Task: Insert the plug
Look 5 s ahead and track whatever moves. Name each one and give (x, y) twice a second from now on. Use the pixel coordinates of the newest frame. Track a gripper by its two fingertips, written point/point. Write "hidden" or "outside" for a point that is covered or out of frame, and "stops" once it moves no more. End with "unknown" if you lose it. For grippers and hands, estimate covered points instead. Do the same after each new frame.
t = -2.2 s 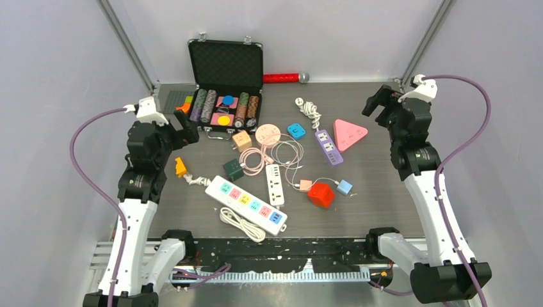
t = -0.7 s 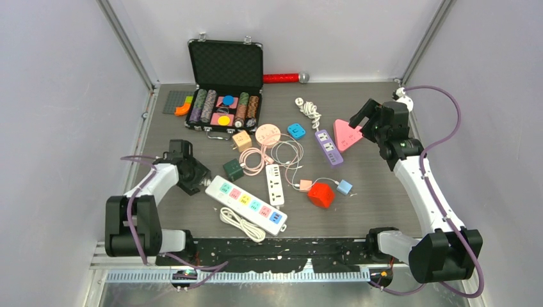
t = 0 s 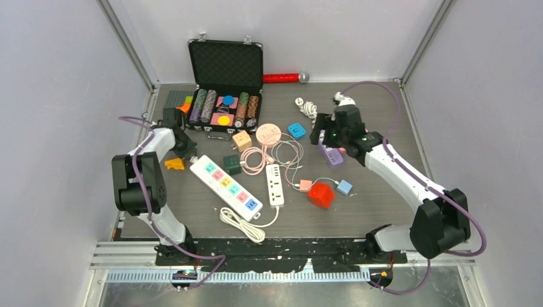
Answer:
dark green cube plug: (232, 165) (232, 163) (232, 163) (233, 164) (236, 160) (244, 139) (246, 123) (247, 116) (247, 118) (246, 121) (246, 129)
robot's left gripper: (193, 157)/(194, 155) (183, 149)/(198, 138) (180, 152)/(196, 139) (180, 158)/(197, 145) (182, 159)/(198, 145) (202, 147)/(216, 135) (230, 136)/(248, 132) (231, 119)/(252, 115) (236, 117)/(251, 113) (240, 120)/(251, 120) (243, 127)/(253, 136)
robot's right gripper: (311, 137)/(331, 138) (249, 145)/(269, 136) (221, 159)/(242, 149) (221, 161)/(241, 153) (225, 162)/(240, 155) (238, 127)/(254, 126) (240, 113)/(253, 118) (239, 109)/(251, 119) (241, 108)/(252, 120) (239, 110)/(256, 125) (255, 113)/(270, 125)

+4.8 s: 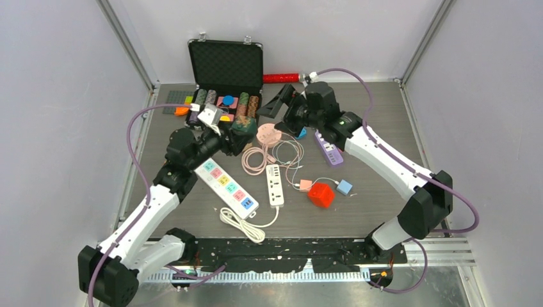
dark green cube plug: (243, 127) (251, 134) (249, 134) (250, 135) (250, 138) (241, 149) (218, 164) (214, 161) (210, 159) stops
robot's left gripper: (240, 126)/(251, 133) (248, 130)/(257, 142) (244, 128)/(256, 142) (244, 125)/(259, 137) (247, 133)/(257, 142) (239, 143)/(248, 153) (213, 161)/(223, 168) (208, 157)/(219, 163) stops
robot's right gripper: (258, 113)/(274, 126) (247, 122)/(260, 133) (248, 128)/(256, 135) (247, 131)/(257, 135) (246, 133)/(257, 136) (251, 127)/(268, 133) (275, 120)/(295, 126) (275, 127)/(296, 133) stops

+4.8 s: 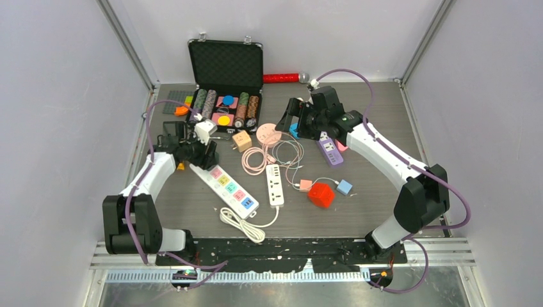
robot's left gripper: (206, 155)/(216, 162) (204, 157)/(214, 163) (200, 159)/(211, 166) (199, 160)/(210, 167) (199, 161)/(209, 168) (191, 156)/(210, 168) (179, 128)/(205, 136) (220, 126)/(240, 131) (234, 129)/(250, 136) (234, 137)/(250, 145) (238, 139)/(248, 144)
robot's right gripper: (277, 128)/(297, 134) (277, 128)/(297, 134) (275, 127)/(295, 134) (275, 128)/(295, 134) (275, 128)/(295, 134) (276, 124)/(296, 130) (279, 122)/(300, 127) (284, 124)/(306, 128) (286, 131)/(308, 134) stops

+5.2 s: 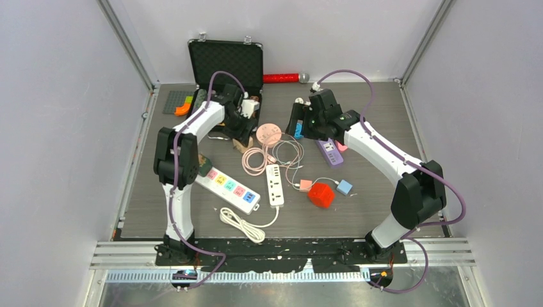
tan cube plug: (243, 142) (248, 139) (254, 134) (252, 132) (249, 127) (239, 140) (223, 164) (218, 174) stops
robot's left gripper: (237, 140)/(247, 145) (239, 137)/(246, 147) (248, 131)/(252, 144) (247, 128)/(252, 142) (246, 124)/(252, 137) (206, 118)/(231, 133) (147, 151)/(179, 146) (148, 161)/(180, 156) stops
robot's right gripper: (287, 132)/(309, 136) (280, 125)/(301, 128) (262, 131)/(280, 126) (248, 132)/(268, 127) (250, 133)/(262, 129) (247, 132)/(260, 126) (223, 171)/(233, 159) (217, 178)/(227, 165) stops

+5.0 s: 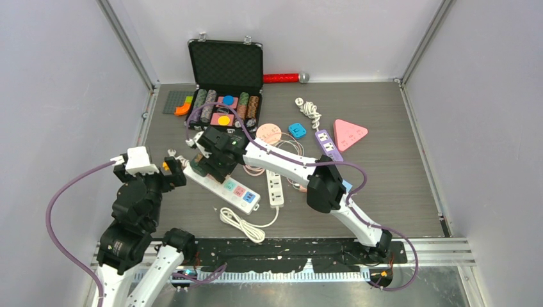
robot's left gripper: (147, 164)/(179, 158) (147, 163)/(178, 157) (147, 163)/(178, 157) (147, 163)/(178, 158) (147, 164)/(179, 159) (150, 162)/(181, 157) (178, 146)/(207, 149) (200, 146)/(226, 154) (204, 150)/(229, 157) (206, 153)/(230, 160) (235, 169)/(254, 180)
robot's right gripper: (219, 179)/(228, 166) (219, 180)/(228, 167) (219, 181)/(228, 168) (219, 181)/(228, 168) (218, 183)/(227, 171) (215, 183)/(230, 166) (246, 145)/(269, 135) (310, 181)/(336, 181) (310, 188)/(335, 192) (310, 190)/(334, 196) (304, 187)/(328, 197)

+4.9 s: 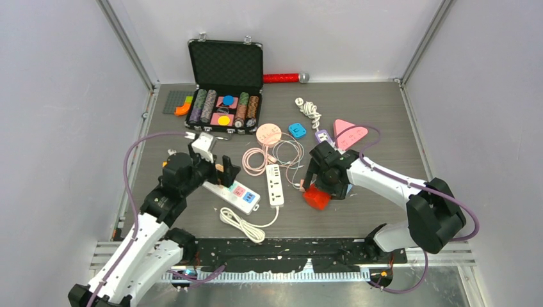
red cube plug: (317, 197) (312, 196) (315, 196) (317, 196) (318, 196) (306, 196) (292, 198) (276, 200) (262, 202) (264, 205) hidden
robot's left gripper: (218, 158)/(240, 167) (261, 183)/(277, 195) (292, 189)/(311, 202) (304, 186)/(324, 195) (308, 195)/(326, 202) (309, 197)/(322, 205) (276, 192)/(288, 204) (251, 191)/(264, 202) (254, 196)/(265, 209) (256, 198)/(265, 212) (256, 193)/(265, 208)
robot's right gripper: (307, 189)/(331, 197) (303, 186)/(326, 196) (308, 178)/(329, 191) (317, 176)/(339, 188) (322, 176)/(343, 188) (322, 170)/(346, 178) (305, 176)/(329, 173) (281, 180)/(303, 170) (273, 192)/(290, 178) (266, 201)/(282, 187) (259, 205)/(274, 196)

